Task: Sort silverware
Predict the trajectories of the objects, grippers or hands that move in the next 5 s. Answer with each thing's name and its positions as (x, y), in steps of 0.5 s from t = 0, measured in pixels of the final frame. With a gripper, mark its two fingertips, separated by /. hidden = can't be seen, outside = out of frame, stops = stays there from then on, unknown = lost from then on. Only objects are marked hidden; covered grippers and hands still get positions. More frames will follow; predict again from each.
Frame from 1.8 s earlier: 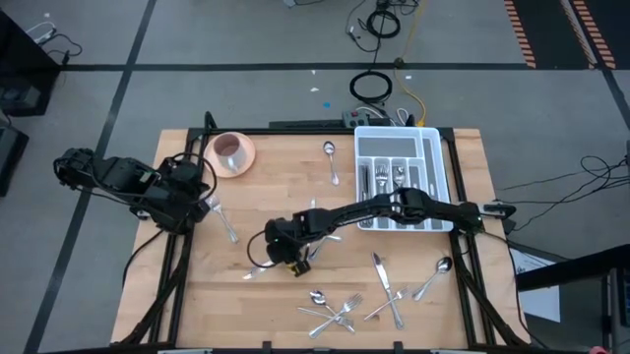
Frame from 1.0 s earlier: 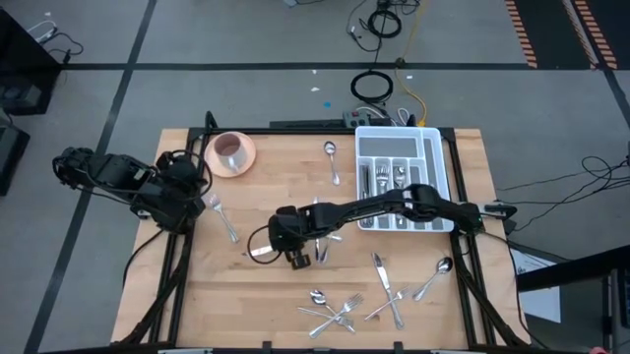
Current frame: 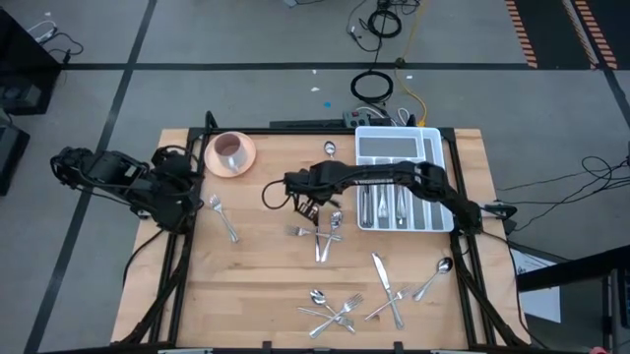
silver knife: (319, 192) (345, 186) (366, 184) (367, 193) stops
robot's left gripper: (204, 176)/(205, 177) (203, 171)/(204, 172) (204, 170)/(205, 172) (204, 170)/(205, 172) (204, 170)/(205, 172) (204, 170)/(205, 172) (212, 187)/(214, 191) (234, 195)/(238, 203) stops
robot's right gripper: (319, 192)/(319, 192) (354, 174)/(354, 174) (365, 183)/(365, 183) (366, 189)/(367, 189) (362, 194)/(362, 194) (362, 198)/(364, 198) (357, 194)/(369, 189) (369, 260)/(375, 248) (378, 305)/(377, 289) (385, 314)/(381, 298) (386, 305)/(386, 305)

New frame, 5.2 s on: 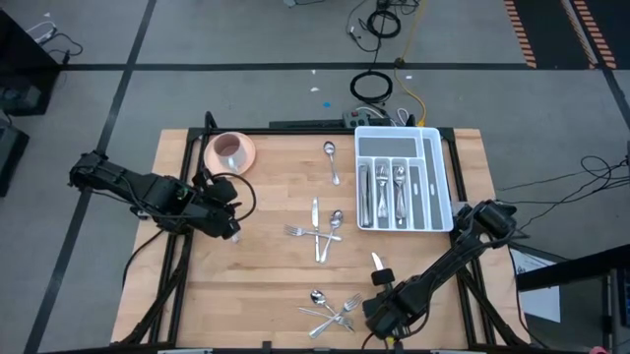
silver fork: hidden hidden hidden hidden (402, 181) (389, 181) (384, 186) (383, 191) stops
robot's left gripper: (237, 195)/(241, 203) (237, 195)/(241, 202) (238, 195)/(242, 203) (239, 194)/(243, 202) (239, 193)/(244, 200) (238, 192)/(243, 199) (238, 186)/(244, 192) stops
robot's right gripper: (385, 306)/(385, 306) (392, 302)/(392, 302) (417, 254)/(417, 254) (415, 207)/(415, 207) (404, 183)/(404, 183) (394, 186)/(394, 186) (382, 193)/(382, 193) (381, 193)/(381, 193) (383, 194)/(381, 193) (388, 192)/(382, 190) (397, 189)/(392, 185)

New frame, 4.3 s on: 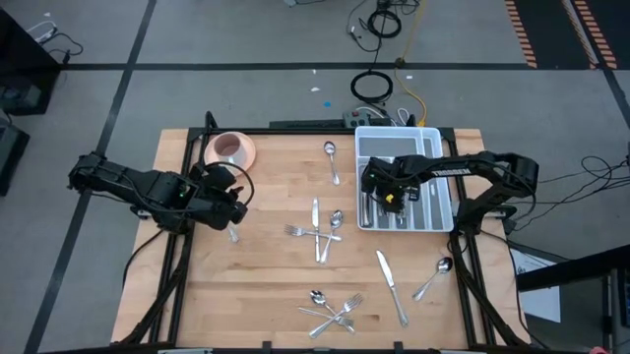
robot's left gripper: (237, 181)/(243, 187) (237, 182)/(243, 189) (255, 212)/(258, 221) (302, 216)/(303, 223) (302, 231)/(301, 238) (309, 230)/(309, 237) (310, 218)/(311, 233) (309, 216)/(311, 231) (308, 223)/(307, 239) (308, 228)/(306, 243) (307, 236)/(306, 240)
robot's right gripper: (385, 194)/(380, 193) (398, 189)/(392, 187) (390, 195)/(388, 188) (414, 200)/(413, 193) (426, 205)/(425, 198) (430, 203)/(430, 195) stops

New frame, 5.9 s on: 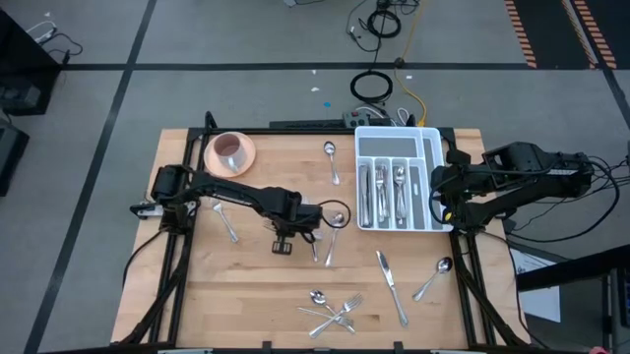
silver fork: (292, 230) (304, 210) (333, 190) (357, 184) (374, 186) (379, 189) (381, 192) stops
robot's left gripper: (289, 229)/(289, 230) (302, 210)/(301, 211) (340, 181)/(339, 181) (370, 180)/(369, 180) (381, 179)/(381, 179) (385, 190)/(384, 190) (383, 197)/(382, 197) (391, 189)/(387, 190) (392, 164)/(388, 169) (329, 134)/(335, 137) (320, 141)/(335, 143)

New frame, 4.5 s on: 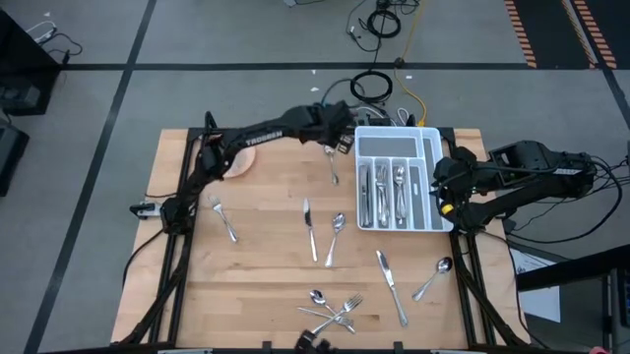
small silver spoon: (332, 162) (332, 162) (332, 162) (332, 162) (332, 162) (332, 162) (332, 162) (332, 162) (319, 168) (303, 176) (303, 176)
robot's left gripper: (329, 134)/(335, 137) (320, 141)/(335, 143) (328, 157)/(344, 157) (323, 157)/(335, 156) (322, 150)/(335, 148) (329, 146)/(340, 148) (341, 148)/(349, 155) (331, 140)/(339, 143) (320, 150)/(326, 153) (302, 156)/(306, 161) (309, 160)/(307, 167)

